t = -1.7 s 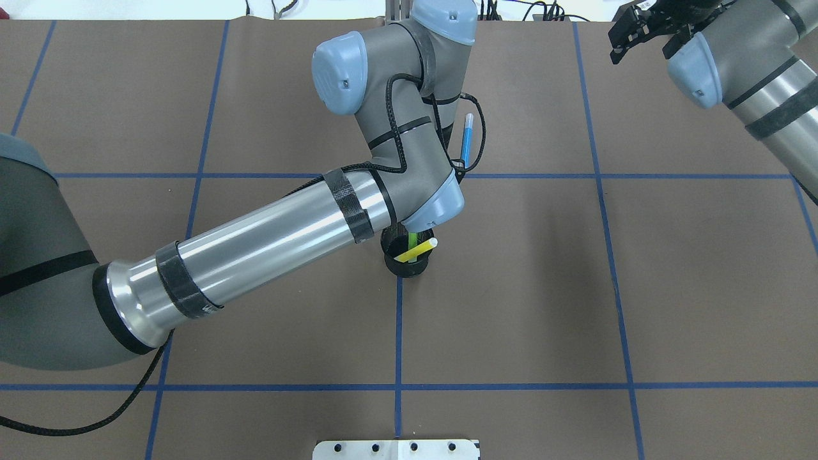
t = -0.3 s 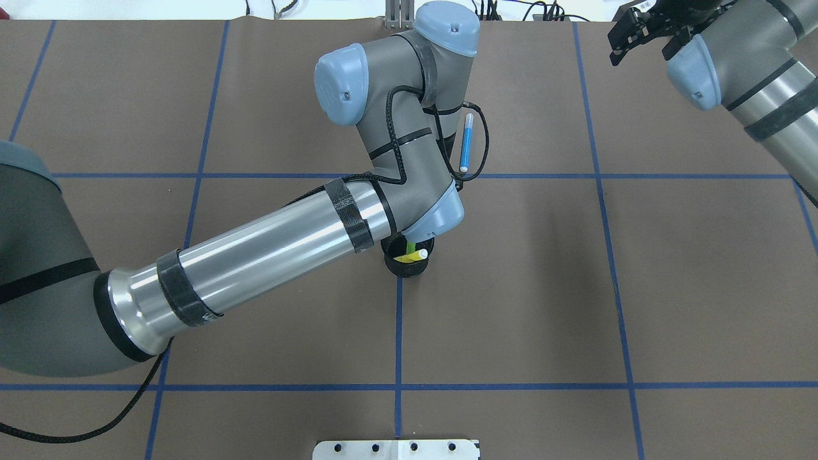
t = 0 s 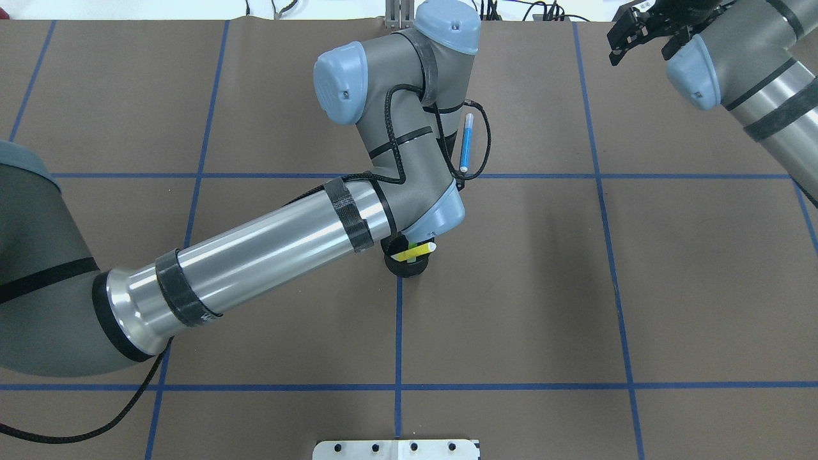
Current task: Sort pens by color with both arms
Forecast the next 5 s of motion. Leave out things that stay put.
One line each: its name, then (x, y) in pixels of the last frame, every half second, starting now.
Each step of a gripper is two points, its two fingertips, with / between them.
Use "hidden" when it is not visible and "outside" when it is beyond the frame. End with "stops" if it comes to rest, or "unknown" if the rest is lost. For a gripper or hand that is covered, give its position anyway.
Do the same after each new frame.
green marker pen: (413, 238) (415, 232) (416, 215) (406, 170) (396, 126) (400, 88) (401, 65) (397, 60) hidden hidden hidden
robot's left gripper: (410, 213)/(419, 215) (414, 207)/(424, 209) (408, 181)/(419, 182) (397, 141)/(409, 141) (375, 99)/(387, 97) (370, 62)/(381, 59) (391, 58)/(400, 54) (384, 56)/(393, 52) (380, 72)/(387, 69) (393, 86)/(400, 84) (399, 95)/(407, 93)
robot's right gripper: (613, 62)/(662, 56) (612, 61)/(661, 55) (613, 61)/(662, 55) (613, 61)/(662, 56) (619, 62)/(667, 57) (630, 66)/(679, 61) (630, 68)/(679, 63) (627, 70)/(676, 64) (624, 74)/(672, 67) (619, 78)/(668, 71) (616, 81)/(664, 73)

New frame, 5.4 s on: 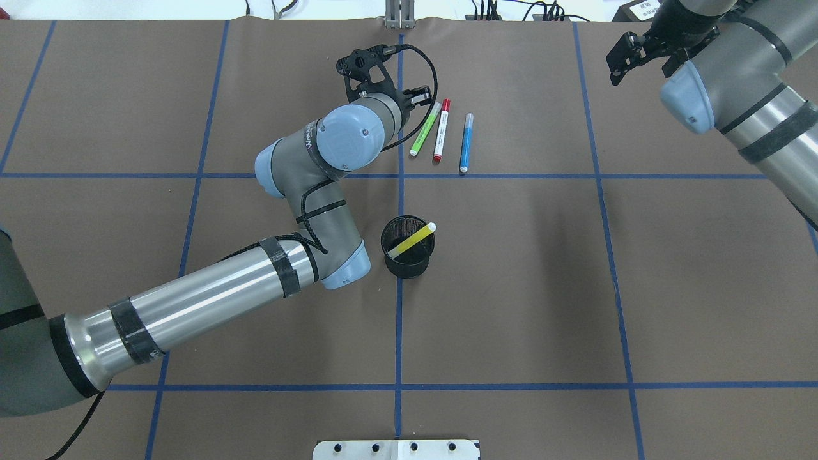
white marker with red cap: (441, 132) (458, 134) (459, 134) (458, 133) (458, 133) (458, 133) hidden hidden hidden hidden hidden
robot's left gripper: (397, 99)/(413, 94) (395, 97)/(423, 91) (393, 99)/(439, 93) (367, 127)/(416, 123) (301, 128)/(356, 131) (232, 124)/(287, 133) (193, 134)/(248, 144) (171, 144)/(228, 157) stops
robot's right gripper: (614, 82)/(662, 74) (613, 82)/(661, 74) (609, 80)/(658, 72) (584, 76)/(634, 72) (538, 87)/(590, 89) (464, 113)/(519, 120) (413, 144)/(467, 147) (392, 191)/(444, 189) (400, 211)/(433, 205) (414, 215)/(442, 206) (419, 224)/(442, 216)

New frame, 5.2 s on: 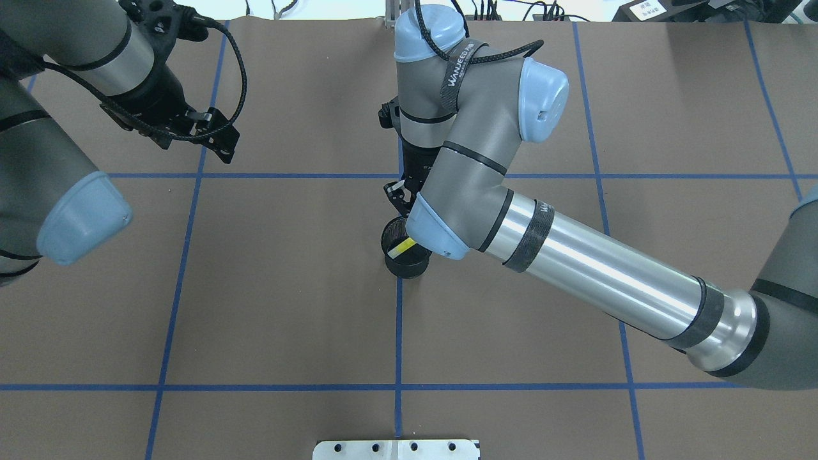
yellow marker pen: (412, 240) (412, 240) (412, 240) (412, 241) (409, 241) (403, 240) (407, 234) (413, 208) (420, 167) hidden hidden
robot's left gripper: (172, 144)/(228, 158) (172, 144)/(228, 158) (172, 144)/(229, 158) (172, 145)/(229, 158) (173, 144)/(229, 157) (173, 144)/(229, 158) (173, 145)/(230, 158) (173, 143)/(229, 157) (160, 133)/(218, 146) (155, 128)/(213, 141) (151, 127)/(209, 141)
robot's right gripper: (419, 225)/(440, 218) (419, 230)/(439, 223) (421, 232)/(437, 227) (423, 233)/(432, 230) (418, 232)/(427, 229) (411, 232)/(420, 229) (416, 230)/(426, 227) (424, 203)/(436, 201) (424, 163)/(435, 164) (405, 125)/(416, 127) (389, 106)/(397, 109)

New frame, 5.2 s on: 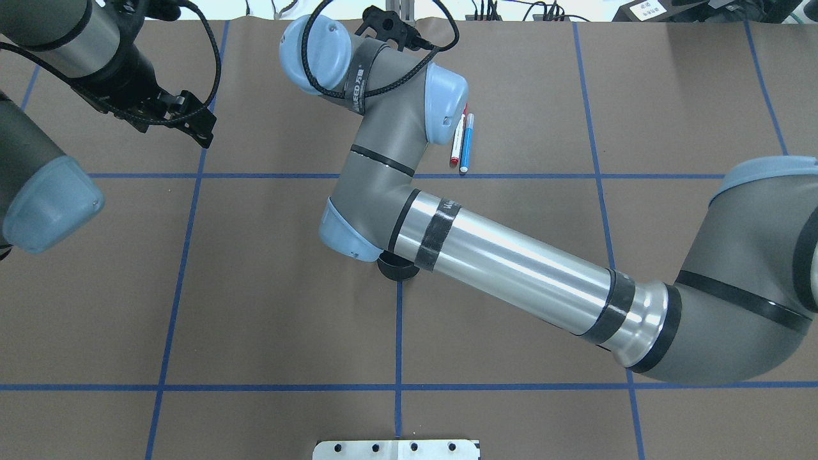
yellow marker pen: hidden (401, 97) (389, 114) hidden hidden hidden (364, 114) stops
robot's left gripper: (150, 127)/(207, 142) (149, 128)/(207, 142) (150, 128)/(207, 142) (150, 128)/(207, 142) (147, 126)/(205, 140) (111, 109)/(171, 120) (15, 73)/(78, 90) outside outside outside outside
robot's right gripper: (389, 104)/(396, 108) (390, 104)/(396, 110) (387, 110)/(395, 119) (367, 99)/(397, 127) (361, 75)/(401, 100) (413, 59)/(461, 73) (538, 51)/(589, 55) (697, 54)/(746, 45) outside outside outside

